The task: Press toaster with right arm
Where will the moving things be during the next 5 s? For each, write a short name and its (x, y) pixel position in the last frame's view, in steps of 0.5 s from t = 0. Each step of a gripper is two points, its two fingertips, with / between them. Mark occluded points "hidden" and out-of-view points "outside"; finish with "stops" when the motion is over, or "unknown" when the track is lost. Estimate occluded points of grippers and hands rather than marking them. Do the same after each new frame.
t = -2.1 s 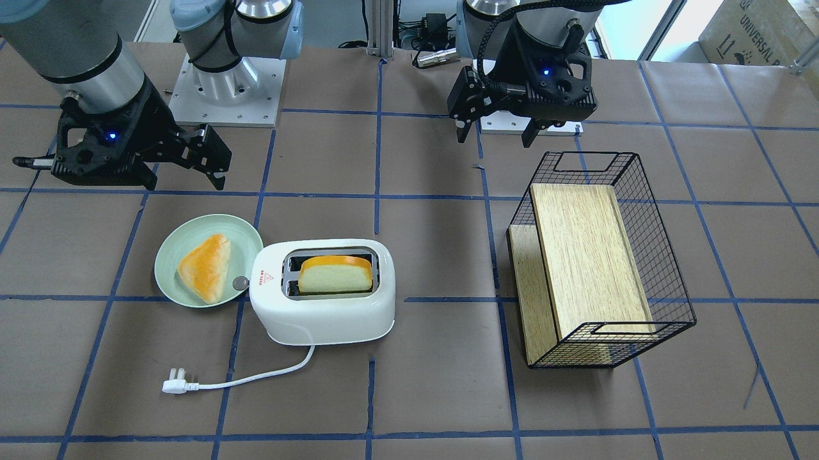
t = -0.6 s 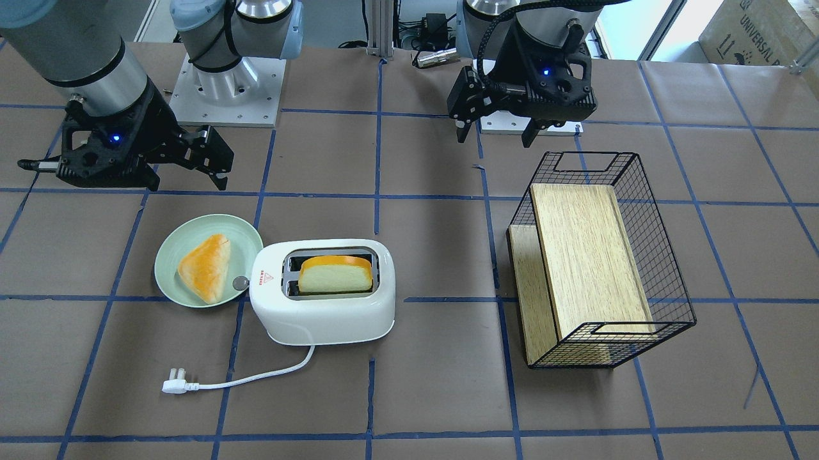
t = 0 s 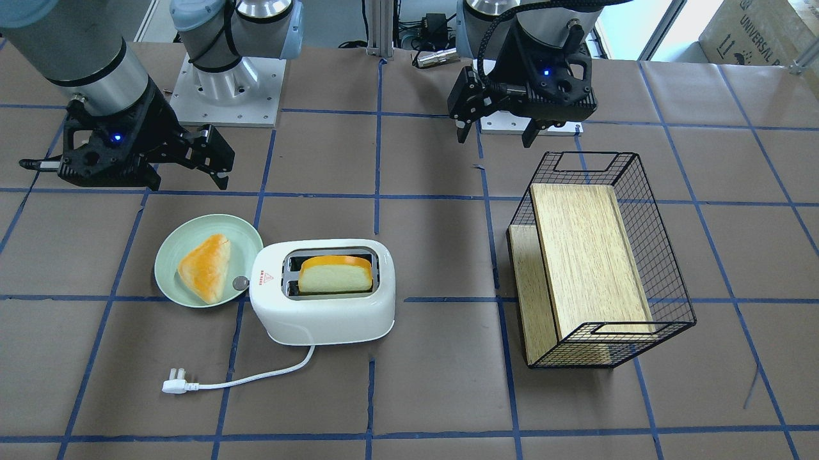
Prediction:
robot's right gripper: (212, 184)/(147, 183) (213, 183)/(148, 183) (213, 183)/(148, 183) (213, 183)/(148, 183) (211, 180)/(145, 185) (205, 194)/(143, 222) (196, 235)/(156, 275) (190, 257)/(186, 264) (199, 262)/(197, 265) (203, 268)/(202, 271) (215, 271)/(214, 275)

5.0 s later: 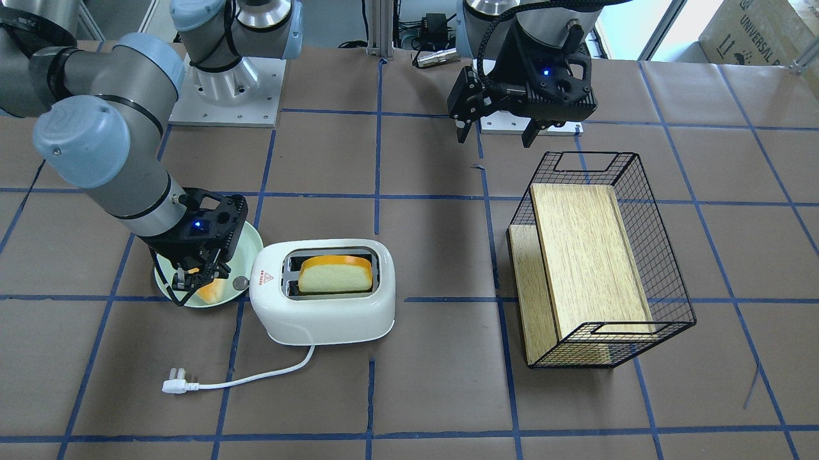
robot's right gripper: (215, 271)/(213, 275) (218, 268)/(217, 272) (222, 262)/(221, 266) (227, 263)/(227, 267) (238, 273)/(237, 278) (241, 273)/(241, 280) stops

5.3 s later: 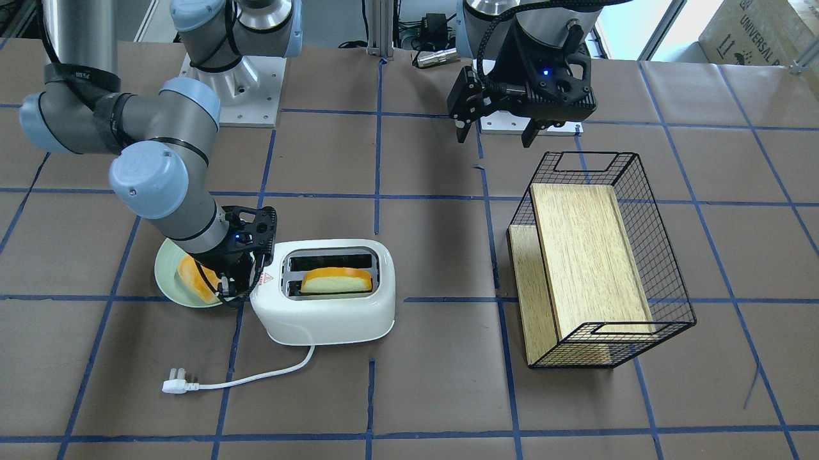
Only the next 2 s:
robot's right gripper: (243, 273)/(241, 283) (232, 256)/(229, 269) (228, 186)/(204, 225) (222, 144)/(162, 170) (219, 121)/(153, 126)

